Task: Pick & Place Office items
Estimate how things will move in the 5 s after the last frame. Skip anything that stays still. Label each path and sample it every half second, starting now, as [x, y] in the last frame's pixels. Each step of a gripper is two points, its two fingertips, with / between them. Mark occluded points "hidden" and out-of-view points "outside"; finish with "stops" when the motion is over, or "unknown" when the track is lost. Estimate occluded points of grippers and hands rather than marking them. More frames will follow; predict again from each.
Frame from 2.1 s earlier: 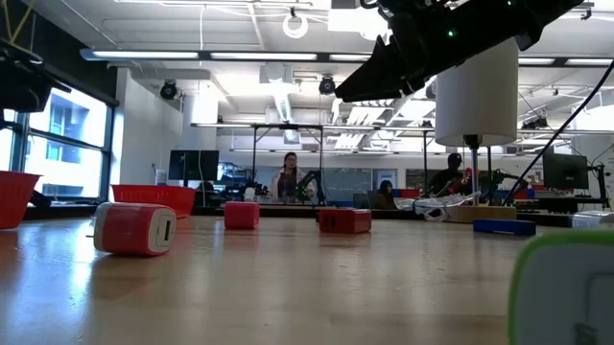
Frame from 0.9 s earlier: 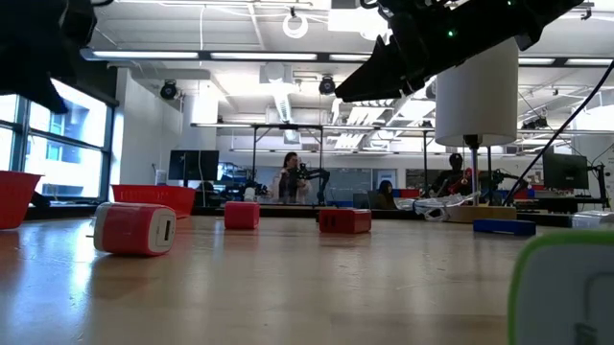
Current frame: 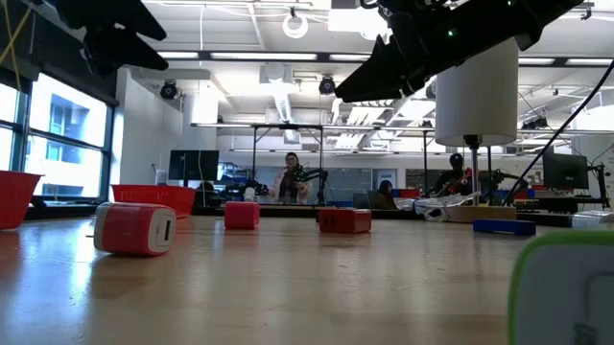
robot's left gripper: [170, 64]/[168, 38] [183, 65]/[183, 42] [190, 78]/[191, 58] [208, 99]/[210, 83] [213, 109]/[217, 96] [214, 109]/[218, 96] [215, 108]/[219, 96] [216, 107]/[221, 94] [222, 105]/[224, 96] [225, 111]/[229, 107] [223, 127]/[225, 124]
robot's right gripper: [335, 94]/[341, 99] [339, 97]/[345, 103] [346, 101]/[352, 109] [385, 116]/[377, 133] [460, 121]/[448, 137] [540, 106]/[528, 132] outside outside outside outside outside

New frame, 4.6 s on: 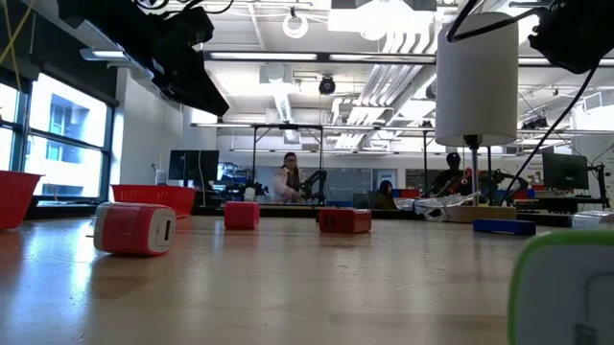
robot's left gripper: [224, 113]/[227, 109] [222, 134]/[224, 132] [225, 140]/[227, 139] stops
robot's right gripper: outside outside [612, 153]/outside [587, 164]/outside [575, 176]/outside [584, 197]/outside [580, 220]/outside [577, 235]/outside [573, 240]/outside stops

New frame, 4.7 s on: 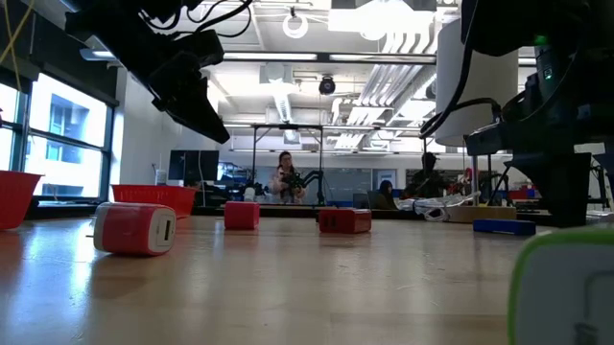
white USB charger: [594, 223] [594, 223] [594, 223] [594, 223] [571, 217] [548, 211] [484, 190] [422, 137] [384, 44] [362, 17] [343, 9]
robot's left gripper: [226, 140]/[227, 138] [225, 140]/[227, 138] [225, 140]/[227, 138] [225, 140]/[227, 138] [225, 140]/[228, 138] [235, 131]/[235, 124] [239, 120]/[236, 105] [256, 90]/[250, 67] [279, 55]/[272, 27] [309, 20]/outside [313, 23]/outside
robot's right gripper: [575, 240]/outside [575, 240]/outside [579, 260]/outside [591, 261]/outside [591, 258]/outside [532, 225]/[554, 224] [459, 194]/[475, 196] [394, 137]/[406, 143] [368, 34]/[377, 44] outside outside

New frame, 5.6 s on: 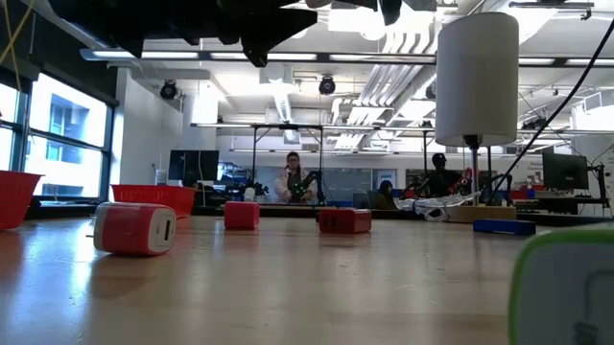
white USB charger: [319, 0] [317, 1] [314, 1] [313, 2] [313, 3] [313, 6] [313, 15] [311, 20] [292, 24] [275, 30] [275, 38]
robot's left gripper: [315, 17]/outside [317, 24]/[313, 3] [322, 16]/outside [321, 7]/outside [321, 8]/outside [321, 12]/outside [321, 21]/[319, 7] [319, 25]/[318, 13] [296, 45]/[301, 43] [268, 48]/[278, 45] [277, 54]/[288, 48]
robot's right gripper: outside outside outside outside outside outside outside/[305, 9] outside/[321, 19] outside/[340, 5] outside/[350, 26] outside/[324, 16]

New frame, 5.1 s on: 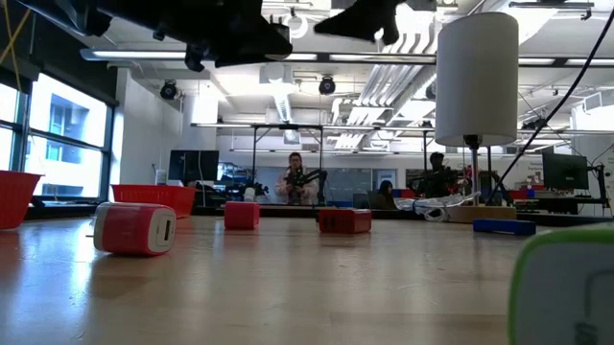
white USB charger: [276, 40] [279, 42] [279, 43] [280, 44] [282, 46] [282, 46] [282, 45] [283, 44] [287, 41] [299, 26] [343, 41]
robot's left gripper: [277, 55]/[288, 49] [279, 56]/[290, 50] [282, 55]/[292, 48] [283, 54]/[293, 48] [285, 55]/[295, 49] [285, 59]/[294, 54] [284, 59]/[294, 54] [285, 57]/[299, 51] [280, 57]/[294, 53] [279, 56]/[293, 52] [277, 65]/[290, 63]
robot's right gripper: outside/[313, 28] [262, 10]/[291, 36] [265, 26]/[295, 50] [267, 33]/[294, 54] [270, 40]/[281, 49] [270, 40]/[281, 49] [270, 40]/[281, 48] [270, 37]/[281, 46] [275, 30]/[286, 38] [287, 12]/[298, 22] [323, 42]/[335, 45]

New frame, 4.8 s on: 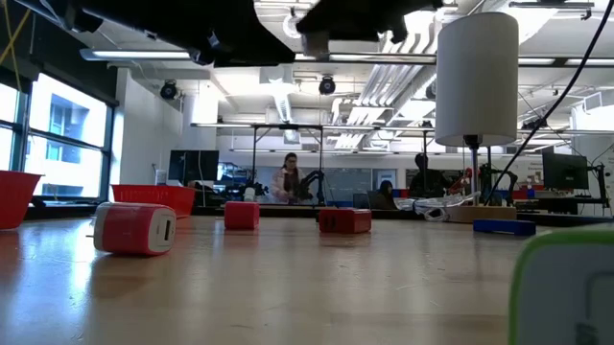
white USB charger: [315, 42] [387, 40] [415, 70] [386, 70] [339, 47] [312, 18] [298, 1] [296, 0] [295, 0] hidden [286, 2]
robot's left gripper: [278, 59]/[292, 57] [276, 70]/[288, 70] [276, 73]/[289, 73] [276, 73]/[289, 72] [274, 60]/[283, 62] [268, 2]/[264, 28] [278, 12]/[277, 27] [280, 19]/[284, 20] [284, 28]/[291, 4] [300, 34]/[304, 2] [312, 24]/outside
robot's right gripper: [300, 28]/[312, 34] [371, 34]/[383, 37] [409, 64]/[422, 71] [374, 68]/[386, 76] [321, 30]/[332, 45] outside/[307, 10] outside outside outside outside outside

